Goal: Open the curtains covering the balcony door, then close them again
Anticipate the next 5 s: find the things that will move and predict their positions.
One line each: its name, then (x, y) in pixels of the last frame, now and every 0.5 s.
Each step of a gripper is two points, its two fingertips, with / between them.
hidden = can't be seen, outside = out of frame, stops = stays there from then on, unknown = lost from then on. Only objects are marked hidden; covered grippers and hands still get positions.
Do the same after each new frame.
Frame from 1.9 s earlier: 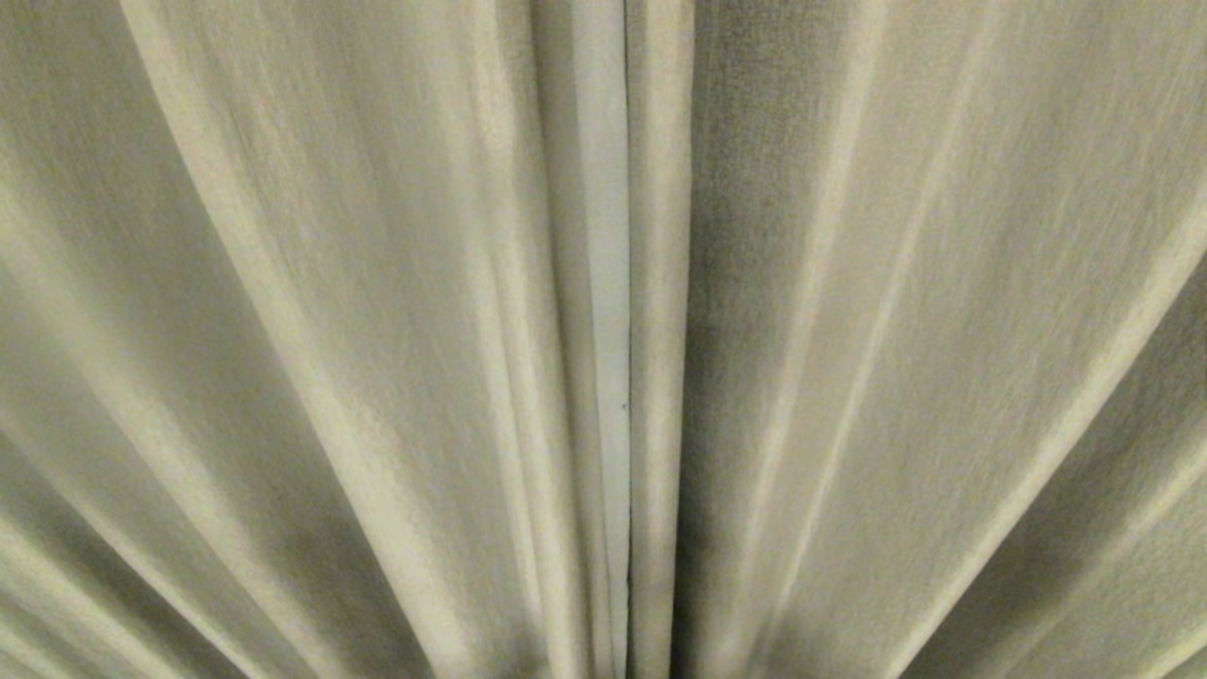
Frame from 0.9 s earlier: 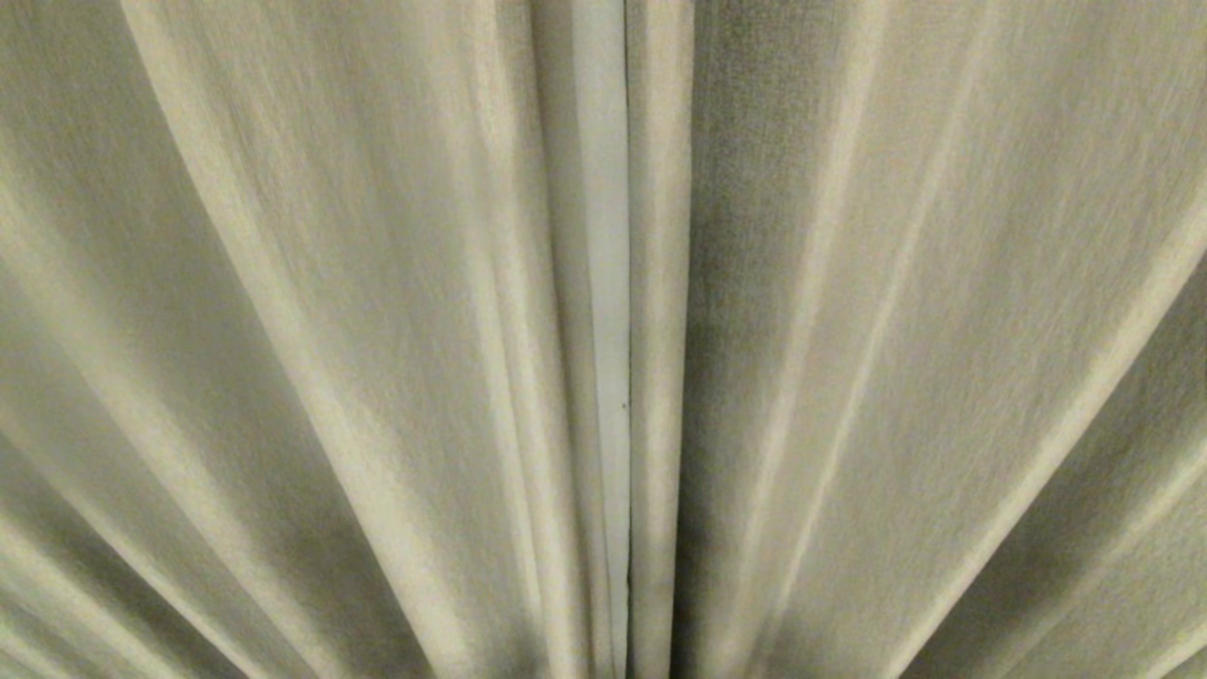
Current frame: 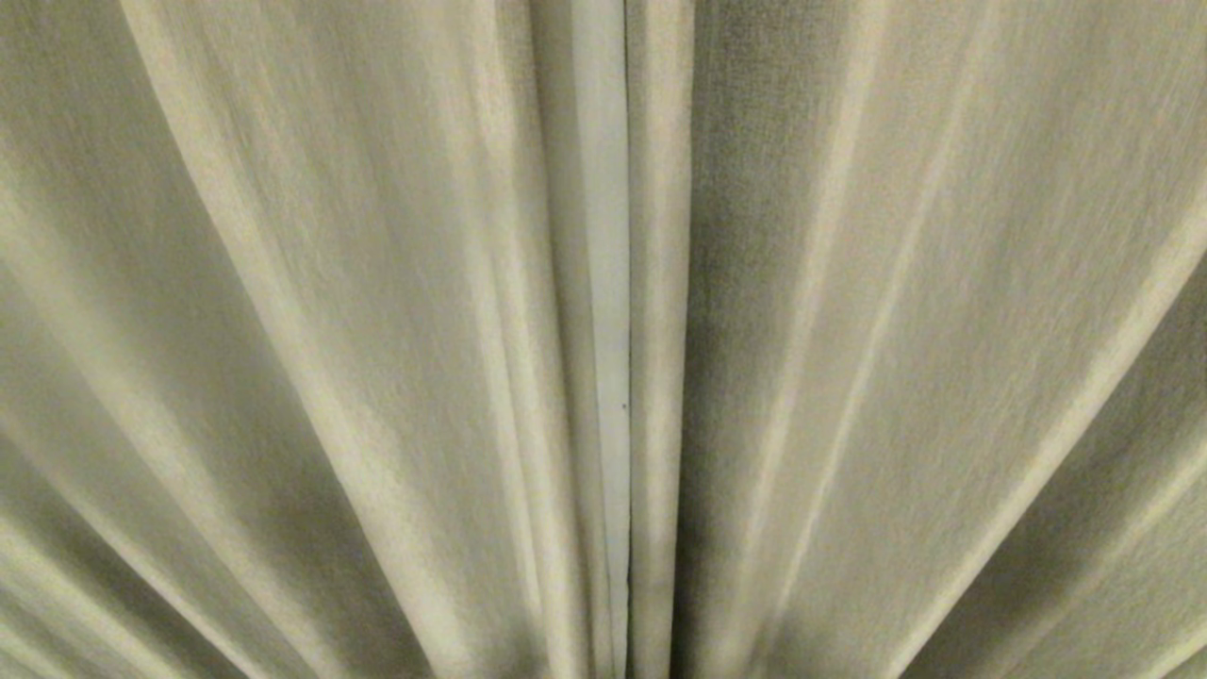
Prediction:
left gripper: outside outside outside (185, 46)/(190, 65) (488, 40)/(490, 61) (483, 46)/(484, 66) (483, 50)/(483, 69) (513, 43)/(511, 60) (542, 35)/(539, 51) (573, 30)/(569, 44) (603, 9)/(602, 23)

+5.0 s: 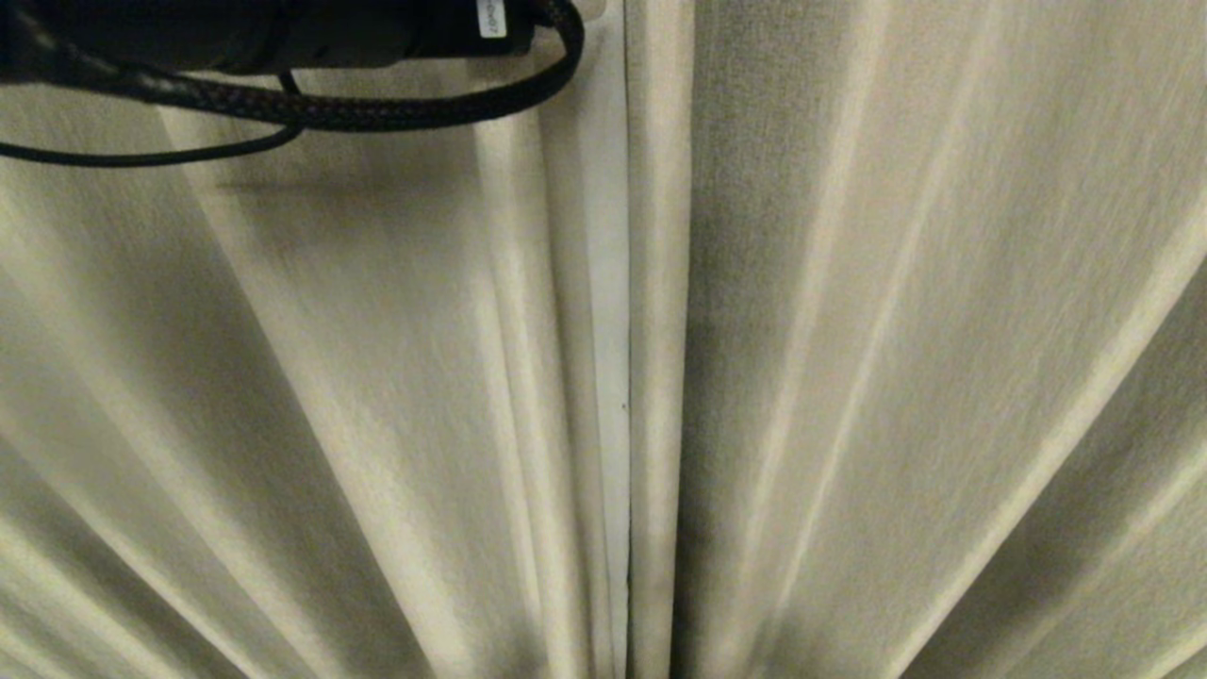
beige heavy curtain panel: (302, 339) (304, 339) (298, 341) (291, 344) (280, 347) (256, 357) (232, 370) (209, 383) (187, 397) (169, 416) (150, 435)
beige heavy curtain panel: (917, 339) (918, 339) (913, 339) (907, 339) (904, 339) (905, 339) (896, 338) (886, 337) stops

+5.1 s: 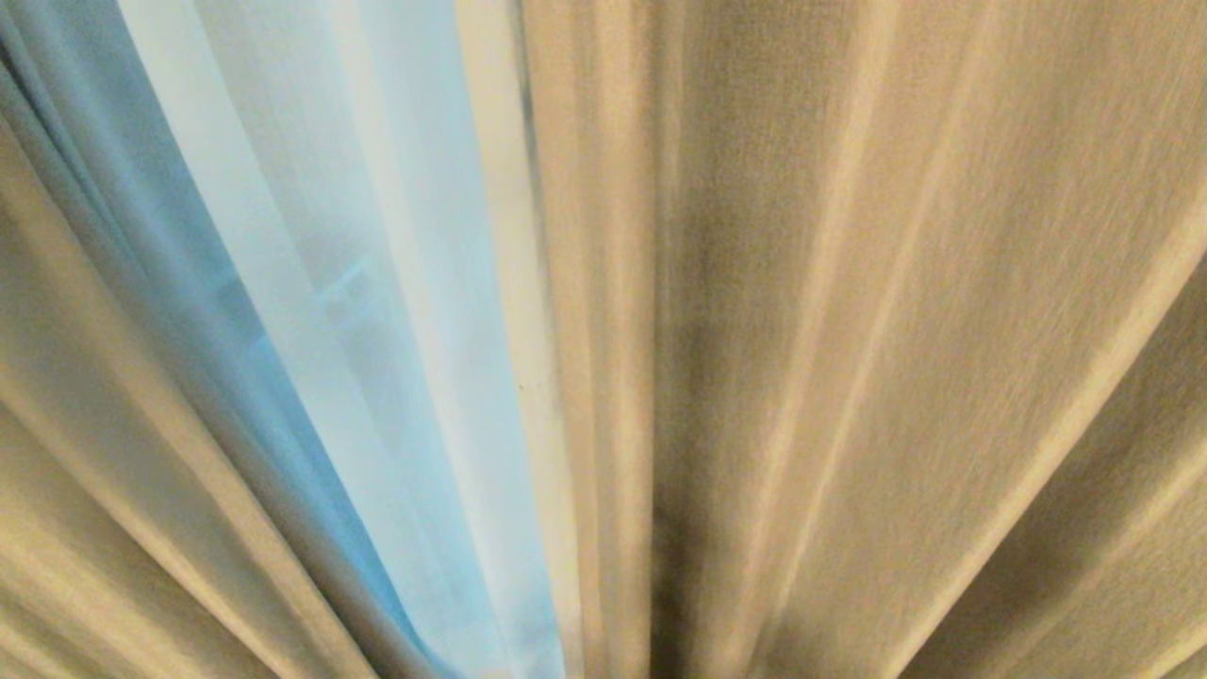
beige heavy curtain panel: (147, 438) (140, 464) (133, 491) (127, 510) (122, 512) (126, 516) (123, 508) (118, 503) (110, 524) (94, 562) (81, 595)
beige heavy curtain panel: (883, 336) (893, 339) (904, 341) (933, 350) (997, 372) (1046, 406) (1076, 454) (1093, 501) (1109, 542) (1134, 596) (1160, 633)

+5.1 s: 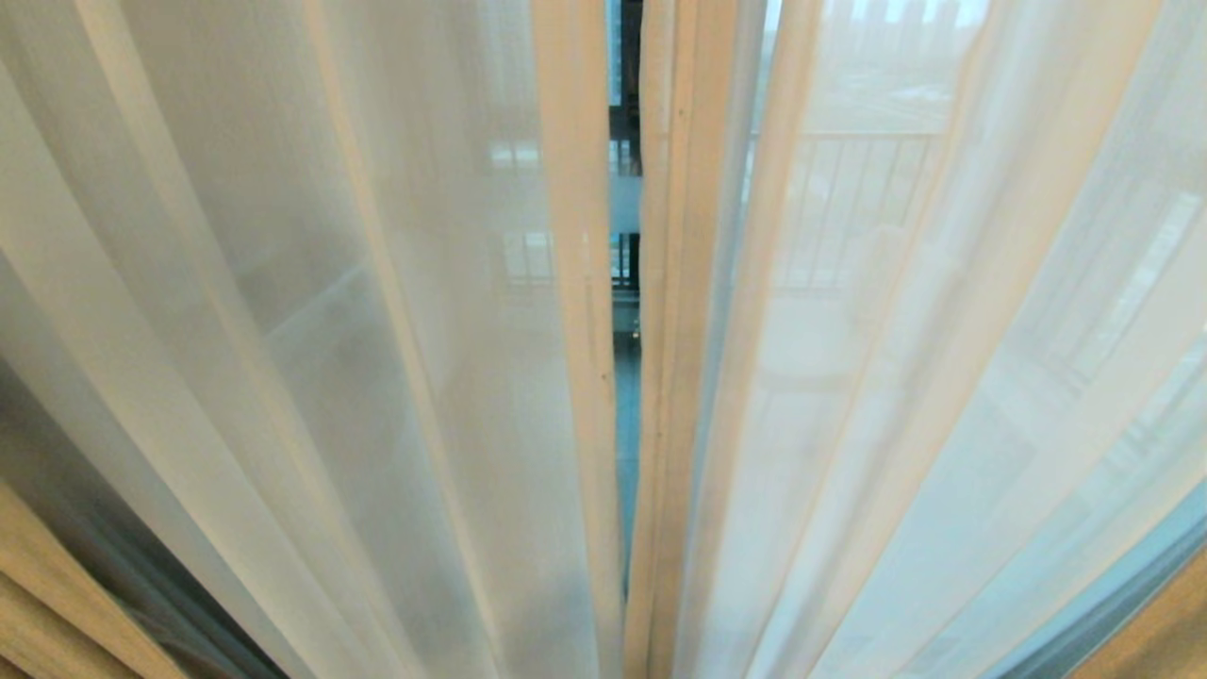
beige heavy curtain panel: (79, 600) (70, 614) (61, 623) (57, 626) (52, 631) (43, 636) (33, 648) stops
beige heavy curtain panel: (1164, 638) (1173, 646) (1173, 647) (1178, 654) (1190, 666) hidden hidden hidden hidden hidden hidden
left gripper: outside outside (81, 520)/(89, 536) (147, 668)/(157, 677) outside outside outside outside outside outside outside

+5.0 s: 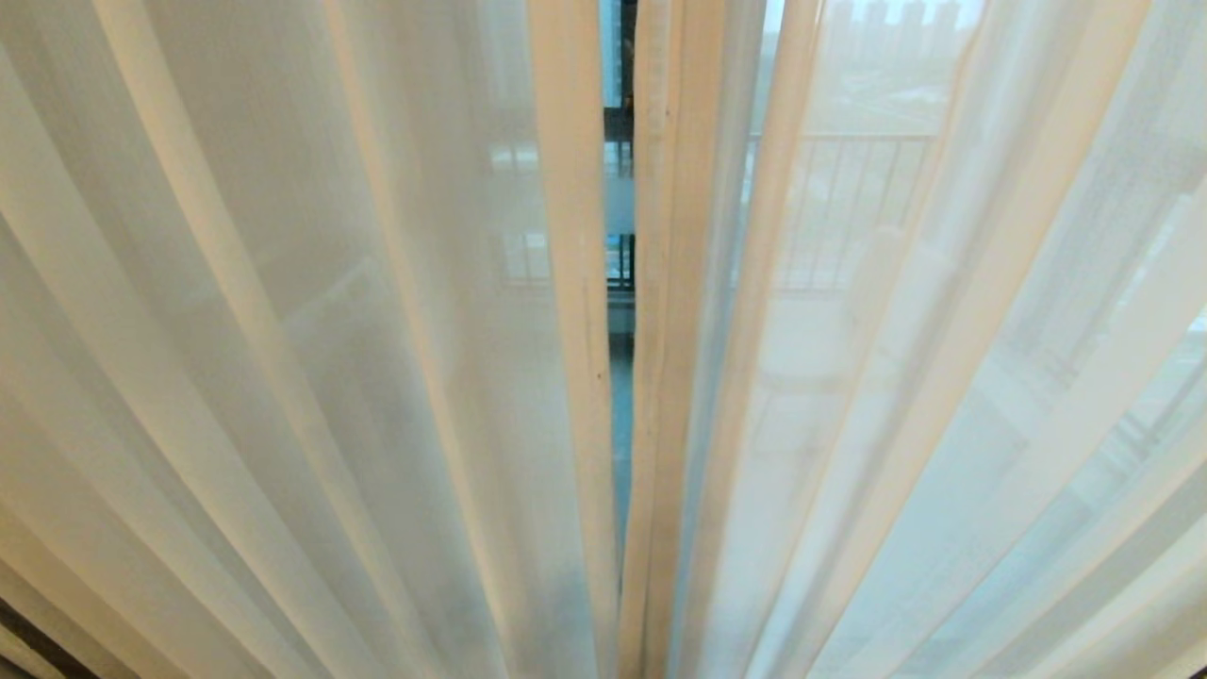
white sheer curtain panel: (311, 336) (311, 336) (311, 336) (311, 336) (311, 336) (311, 336) (311, 336) (311, 336) (307, 337) (298, 340) (283, 345)
left gripper: outside outside (100, 107)/(104, 130) (299, 68)/(301, 91) (498, 28)/(498, 51) (564, 27)/(563, 46) (621, 25)/(619, 40) (624, 20)/(622, 33) (623, 27)/(620, 39) (588, 24)/(585, 35) (515, 9)/(513, 22)

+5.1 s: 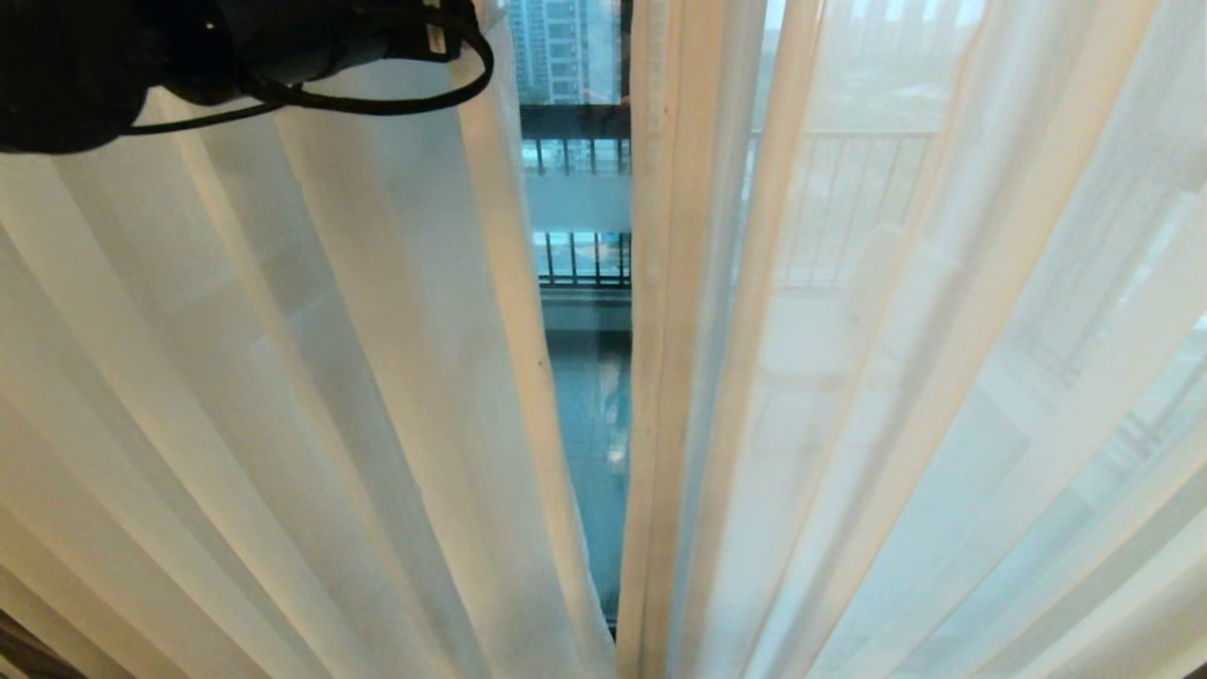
white sheer curtain panel: (281, 345) (263, 350) (247, 354) (235, 357) (219, 362) (201, 369) (196, 370) (196, 370) (196, 370) (203, 369) (211, 368)
white sheer curtain panel: (917, 339) (917, 339) (917, 339) (917, 339) (917, 339) (917, 339) (917, 339) (917, 339) (917, 339) (933, 342) (954, 345)
left gripper: (505, 8)/(504, 21) (456, 8)/(454, 21) (402, 6)/(400, 19) (339, 7)/(338, 20) (253, 20)/(252, 34) (156, 40)/(156, 55) (138, 44)/(138, 59) (135, 46)/(135, 61) (133, 47)/(133, 62) (138, 50)/(138, 65) (147, 55)/(147, 70)

